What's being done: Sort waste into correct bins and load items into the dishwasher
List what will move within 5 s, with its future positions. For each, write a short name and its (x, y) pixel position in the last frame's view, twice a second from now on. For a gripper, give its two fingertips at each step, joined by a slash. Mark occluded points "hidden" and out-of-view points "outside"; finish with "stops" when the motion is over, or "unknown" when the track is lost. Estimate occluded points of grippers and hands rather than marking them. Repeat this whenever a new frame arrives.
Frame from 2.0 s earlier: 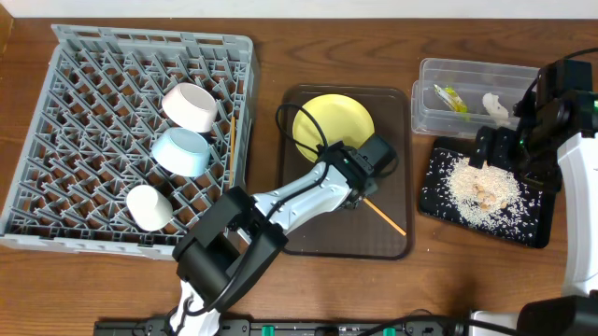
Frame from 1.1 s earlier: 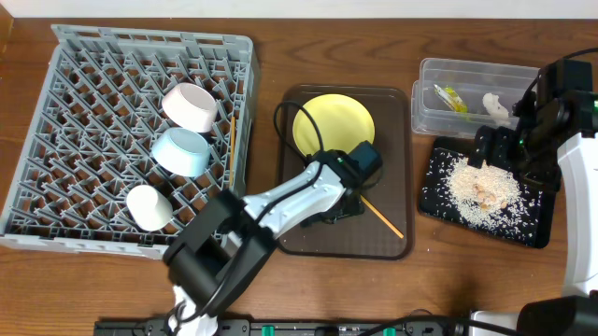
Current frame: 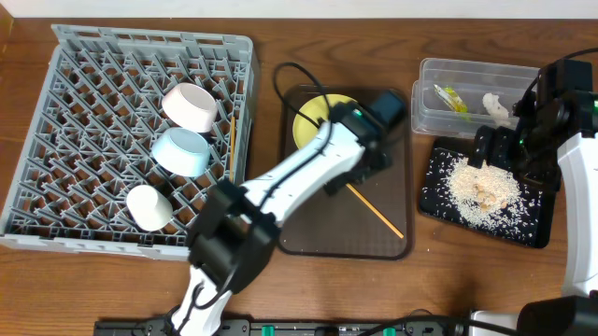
wooden chopstick: (366, 202) (357, 209) (346, 211) (331, 205) (300, 185) (251, 150) (212, 126) (219, 128) (224, 139) (225, 155) (225, 155)
left gripper: (337, 187)/(357, 176) (341, 194)/(351, 189) (337, 198)/(342, 195) (326, 190)/(332, 189) (297, 169)/(303, 169) (249, 136)/(255, 136) (207, 114)/(214, 114) (216, 116)/(223, 116) (222, 127)/(228, 127) (224, 140)/(236, 141) (278, 145)/(287, 142)

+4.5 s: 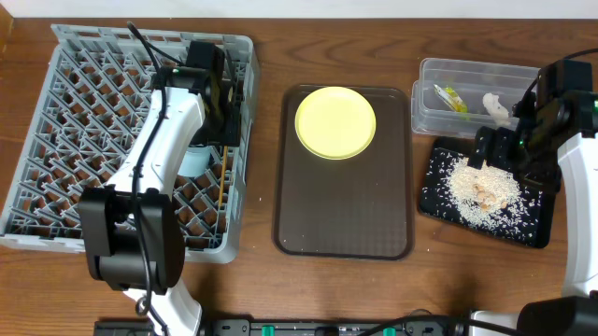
yellow plate: (335, 123) (335, 123) (335, 123) (333, 123) (323, 119) (310, 117) (296, 115) (289, 111) (271, 104) (267, 121) (311, 141)
left gripper: (221, 140)/(233, 141) (274, 145)/(284, 142) (328, 150)/(335, 143) (341, 154)/(343, 143) (338, 146)/(336, 137) (329, 146)/(327, 138) (319, 148)/(317, 142) (312, 145)/(311, 139) (290, 131)/(290, 125) (272, 125)/(277, 121) (282, 128)/(288, 123)

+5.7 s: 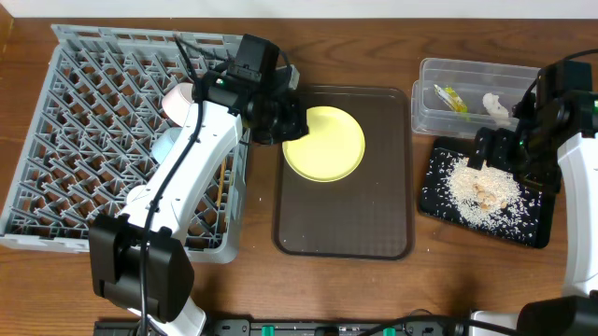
yellow plate: (323, 144) (323, 144) (323, 144) (323, 144) (323, 144) (323, 144) (323, 144) (313, 140) (301, 134) (295, 125) (269, 105)
left gripper: (303, 134)/(307, 130) (314, 136)/(318, 132) (322, 140)/(326, 136) (322, 147)/(328, 141) (322, 155)/(330, 147) (324, 162)/(332, 152) (334, 167)/(336, 155) (331, 168)/(329, 159) (323, 168)/(320, 162) (320, 161)/(319, 156) (294, 141)/(292, 135)

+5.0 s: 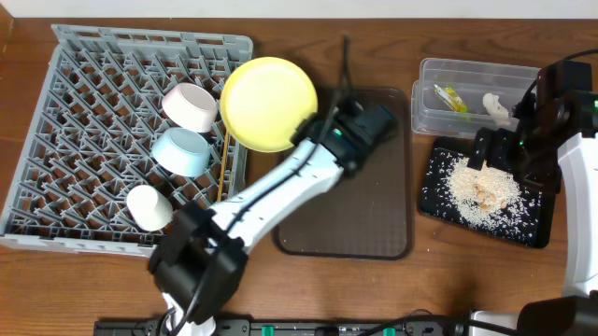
yellow plate: (269, 105) (260, 113) (255, 113) (253, 107) (245, 103) (225, 98) (228, 95) (230, 100) (228, 112) (232, 120) (234, 120)
left gripper: (294, 141)/(292, 135) (279, 138)/(281, 132) (268, 129)/(272, 124) (265, 113)/(271, 109) (256, 97)/(262, 93) (231, 81)/(235, 76) (231, 75)/(235, 70) (232, 78)/(236, 74) (220, 89)/(217, 69) (195, 102)/(180, 76) (190, 137)/(190, 111)
right gripper: (474, 168)/(483, 132) (474, 169)/(483, 132) (474, 169)/(483, 133) (474, 169)/(483, 133) (474, 169)/(483, 133) (474, 170)/(483, 133) (474, 170)/(483, 133) (474, 170)/(483, 133) (474, 170)/(483, 134) (474, 167)/(483, 131) (458, 133)/(465, 97)

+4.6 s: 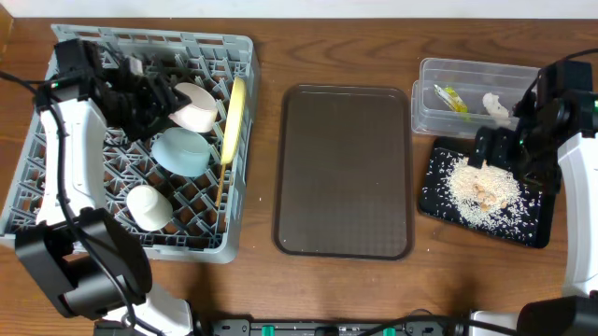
left gripper: (190, 105)/(173, 78) (191, 146)/(194, 119) (198, 196)/(197, 164) (206, 233)/(203, 198) (207, 235)/(204, 200) (207, 235)/(204, 200) (207, 235)/(204, 200) (207, 235)/(204, 200) (207, 235)/(204, 200) (207, 235)/(204, 200) (181, 223)/(202, 201)
right gripper: (475, 166)/(483, 131) (454, 124)/(461, 89) (452, 159)/(458, 124) (457, 202)/(463, 166) (460, 211)/(466, 175) (461, 213)/(466, 177) (456, 182)/(508, 177) (446, 187)/(504, 186) (442, 192)/(498, 190) stops

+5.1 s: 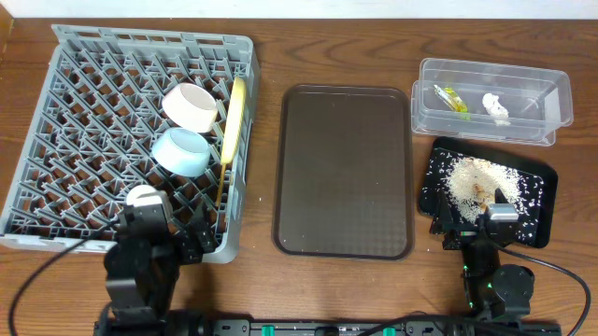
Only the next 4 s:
left gripper: (175, 219)/(202, 202) (150, 189)/(203, 190) stops

